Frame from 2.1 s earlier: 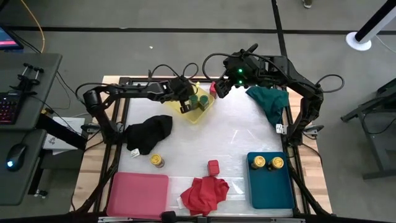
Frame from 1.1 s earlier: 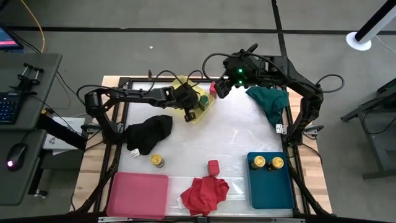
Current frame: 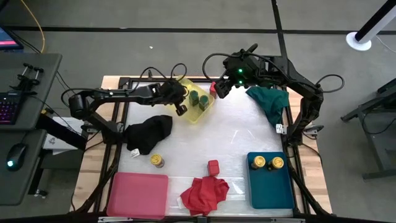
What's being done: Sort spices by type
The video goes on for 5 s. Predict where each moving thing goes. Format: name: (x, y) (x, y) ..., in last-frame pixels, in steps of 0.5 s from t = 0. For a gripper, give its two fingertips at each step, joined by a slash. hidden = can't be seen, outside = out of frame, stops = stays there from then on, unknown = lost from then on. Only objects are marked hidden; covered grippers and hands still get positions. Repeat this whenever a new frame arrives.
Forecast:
robot's left gripper: (185, 98)/(185, 98) (189, 100)/(189, 100) (193, 98)/(193, 98) (175, 114)/(175, 114) (155, 149)/(154, 154) (156, 153)/(147, 166) (162, 154)/(154, 166) (164, 153)/(155, 165) (160, 150)/(152, 161) (153, 155)/(151, 159) (158, 156)/(158, 156)
robot's right gripper: (215, 81)/(224, 74) (215, 81)/(224, 74) (214, 80)/(223, 73) (214, 80)/(221, 71) (210, 89)/(216, 79) (207, 110)/(215, 102) stops

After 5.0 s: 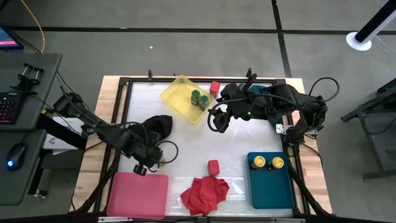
gold-capped spice jar: (158, 160) (158, 160) (163, 159) (179, 157) (197, 148) (203, 143) (203, 142) hidden hidden hidden hidden
robot's left gripper: (158, 156)/(158, 156) (156, 156)/(156, 156) (161, 156)/(161, 156) (177, 153)/(177, 153) (199, 146)/(199, 146) (199, 134)/(199, 134) (175, 137)/(175, 137) (172, 137)/(172, 137) (172, 137)/(172, 137) (171, 135)/(171, 135) (167, 129)/(167, 129)
robot's right gripper: (209, 110)/(217, 101) (209, 111)/(217, 101) (209, 111)/(217, 101) (209, 110)/(217, 101) (209, 110)/(216, 101) (209, 111)/(217, 101) (204, 139)/(210, 129) (197, 145)/(203, 137) (197, 144)/(203, 135) (195, 138)/(203, 128) (197, 144)/(203, 133)

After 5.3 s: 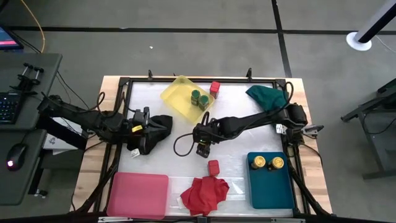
gold-capped spice jar: hidden hidden hidden hidden (264, 185) (264, 181) (264, 177) (265, 172) stops
robot's left gripper: (167, 129)/(167, 129) (167, 129)/(167, 129) (167, 128)/(167, 128) (167, 122)/(167, 122) (171, 124)/(171, 124) stops
robot's right gripper: (199, 145)/(205, 134) (198, 148)/(204, 136) (201, 145)/(205, 138) (225, 146)/(228, 138) (259, 192)/(264, 184) (264, 176)/(272, 172) (260, 173)/(270, 168) (263, 174)/(272, 169) (264, 172)/(273, 166) (264, 174)/(273, 169) (262, 179)/(271, 173)

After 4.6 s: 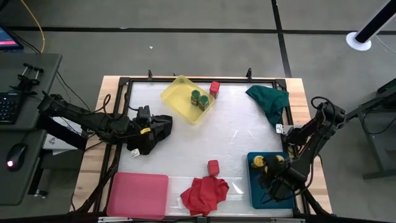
robot's right gripper: (263, 174)/(272, 169) (262, 179)/(271, 173) (265, 182)/(275, 174) (270, 180)/(279, 172) (280, 163)/(285, 161) (291, 161)/(291, 161) (286, 159)/(286, 159) (279, 159)/(279, 159) (284, 156)/(284, 156) (283, 159)/(283, 159) (279, 161)/(279, 161)

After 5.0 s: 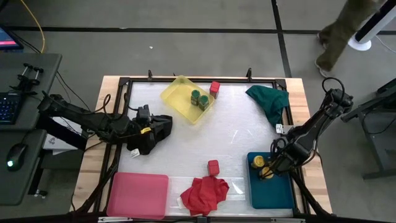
robot's left gripper: (171, 121)/(171, 121) (171, 121)/(171, 121) (171, 121)/(171, 121) (171, 121)/(171, 121) (171, 120)/(171, 120) (180, 125)/(180, 129) (211, 148)/(204, 159) (219, 170)/(208, 175) (220, 164)/(210, 168) (225, 165)/(215, 170) (226, 161)/(217, 167)
robot's right gripper: (279, 161)/(279, 161) (276, 161)/(276, 161) (276, 158)/(276, 158) (279, 151)/(279, 151) (238, 147)/(238, 147) (227, 146)/(227, 146) (239, 127)/(239, 127) stops

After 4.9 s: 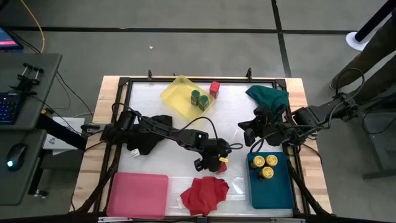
red-lidded spice tin: (220, 166) (220, 166) (220, 167) (219, 166) (200, 161) (172, 167) (155, 184) (154, 191) stops
robot's left gripper: (226, 162)/(216, 168) (225, 163)/(216, 169) (226, 163)/(217, 169) (224, 165)/(217, 171) (205, 152)/(201, 159) (168, 158)/(170, 165) (152, 185)/(157, 189) (146, 187)/(153, 191) (151, 182)/(159, 186) stops

